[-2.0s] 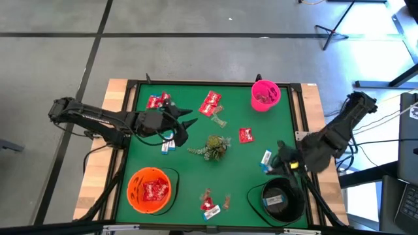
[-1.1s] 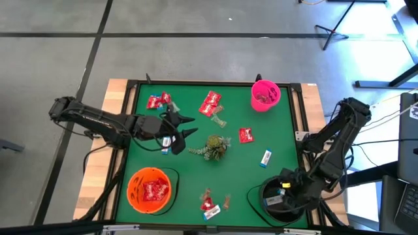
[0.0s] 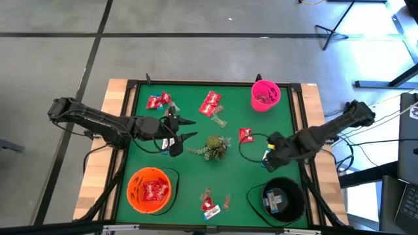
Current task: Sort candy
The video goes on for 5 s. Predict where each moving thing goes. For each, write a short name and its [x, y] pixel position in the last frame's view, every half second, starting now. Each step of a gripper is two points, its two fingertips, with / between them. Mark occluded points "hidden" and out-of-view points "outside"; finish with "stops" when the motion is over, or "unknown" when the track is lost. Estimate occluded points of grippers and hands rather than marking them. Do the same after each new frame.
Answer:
robot's right gripper: [271, 161]/[278, 156] [265, 159]/[273, 154] [260, 156]/[273, 152] [262, 155]/[275, 153] [270, 154]/[281, 151] [269, 152]/[277, 144] [279, 162]/[278, 151] [279, 164]/[278, 153] [276, 163]/[275, 152] [270, 163]/[269, 151] [270, 164]/[270, 153]

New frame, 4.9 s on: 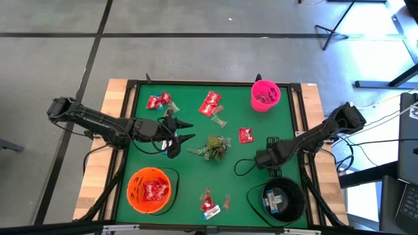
blue and white candy bar: hidden hidden hidden hidden [267, 180] [269, 185] [273, 193] [276, 201] stops
robot's left gripper: [194, 126]/[195, 135] [194, 127]/[195, 136] [194, 127]/[195, 136] [194, 127]/[195, 136] [193, 126]/[195, 134] [193, 126]/[195, 134] [193, 127]/[195, 135] [193, 127]/[195, 135] [193, 124]/[195, 132] [193, 117]/[196, 124] [194, 118]/[196, 126]
robot's right gripper: [270, 164]/[270, 153] [269, 161]/[269, 154] [264, 156]/[265, 151] [256, 154]/[257, 149] [260, 175]/[260, 169] [276, 196]/[277, 190] [274, 196]/[276, 187] [256, 173]/[261, 160] [250, 145]/[253, 134] [248, 135]/[253, 126] [244, 135]/[249, 127]

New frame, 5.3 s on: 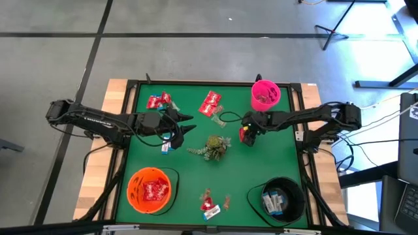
red candy packet: [245, 134] [245, 130] [241, 123] [224, 112] [215, 113] [211, 113] [209, 114] [201, 118] [193, 122] [169, 148] [156, 174]
robot's left gripper: [194, 118]/[196, 126] [194, 118]/[196, 125] [194, 118]/[196, 125] [196, 112]/[199, 119] [206, 114]/[208, 121] [206, 109]/[209, 114] [207, 110]/[209, 114] [208, 115]/[209, 115] [189, 125]/[189, 125] [164, 156]/[164, 156] [153, 171]/[153, 171]
robot's right gripper: [245, 134]/[249, 127] [247, 130]/[247, 129] [243, 120]/[243, 120] [227, 108]/[227, 108] [217, 110]/[217, 110] [214, 111]/[214, 111] [214, 111]/[214, 111] [213, 112]/[214, 111] [222, 114]/[227, 103] stops

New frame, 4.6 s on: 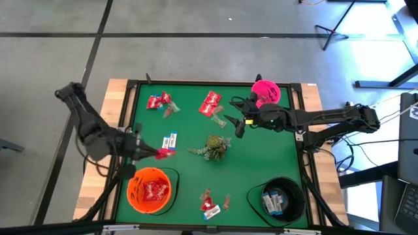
red candy packet: [164, 153] [154, 179] [149, 187] [151, 193] [152, 197] stops
blue and white candy bar: [165, 145] [165, 145] [165, 145] [165, 145] [165, 145] [165, 145] [165, 145] [165, 144] [163, 141] [166, 133] [190, 127]
robot's left gripper: [160, 154]/[160, 154] [151, 176]/[151, 176] [144, 182]/[144, 182] [147, 174]/[148, 181] [163, 139]/[167, 144] [166, 140]/[171, 144] [163, 141]/[168, 144] [163, 142]/[167, 145] [163, 142]/[165, 143] [166, 130]/[167, 131] [196, 124]/[197, 125]
robot's right gripper: [224, 115]/[230, 104] [224, 115]/[230, 104] [224, 118]/[229, 107] [225, 120]/[229, 109] [225, 120]/[229, 108] [222, 123]/[226, 111] [218, 123]/[223, 112] [218, 123]/[222, 111] [218, 123]/[222, 111] [217, 122]/[221, 110] [209, 134]/[209, 121]

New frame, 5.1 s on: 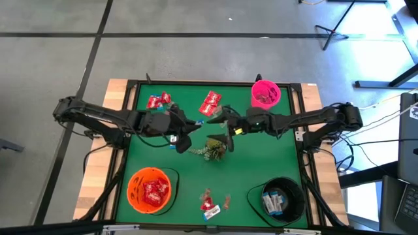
blue and white candy bar: [195, 125] [204, 129] [210, 132] [210, 130] [210, 142] [229, 159] [256, 174] [275, 187] [276, 189] [270, 193] [270, 193]
robot's left gripper: [200, 124]/[200, 125] [208, 130]/[209, 131] [213, 133]/[213, 134] [213, 128]/[214, 132] [193, 115]/[194, 124] [190, 123]/[191, 132] [191, 124]/[192, 133] [194, 128]/[196, 136] [194, 132]/[196, 140] stops
robot's right gripper: [207, 137]/[206, 124] [202, 138]/[200, 125] [202, 138]/[201, 132] [202, 139]/[202, 138] [210, 147]/[210, 146] [231, 163]/[231, 162] [263, 179]/[263, 178] [282, 194]/[281, 193] [285, 191]/[286, 187] [276, 193]/[276, 185] [245, 182]/[242, 172]

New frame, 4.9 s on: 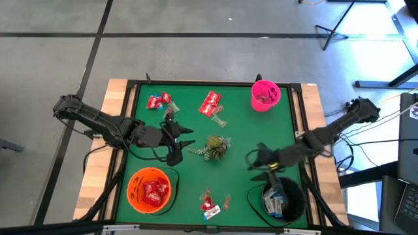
clear-wrapped reddish candy: [227, 202] [227, 202] [227, 202] [227, 202] [227, 202] [225, 187] [223, 171] [227, 150] [251, 109] [267, 85] [270, 86]
robot's right gripper: [250, 181]/[247, 171] [233, 194]/[229, 185] [228, 199]/[223, 190] [226, 202]/[221, 194] [229, 202]/[225, 196] [227, 193]/[227, 192] [223, 180]/[223, 180] [230, 150]/[230, 150] [253, 100]/[253, 100] [267, 89]/[267, 89] [270, 91]/[274, 88]

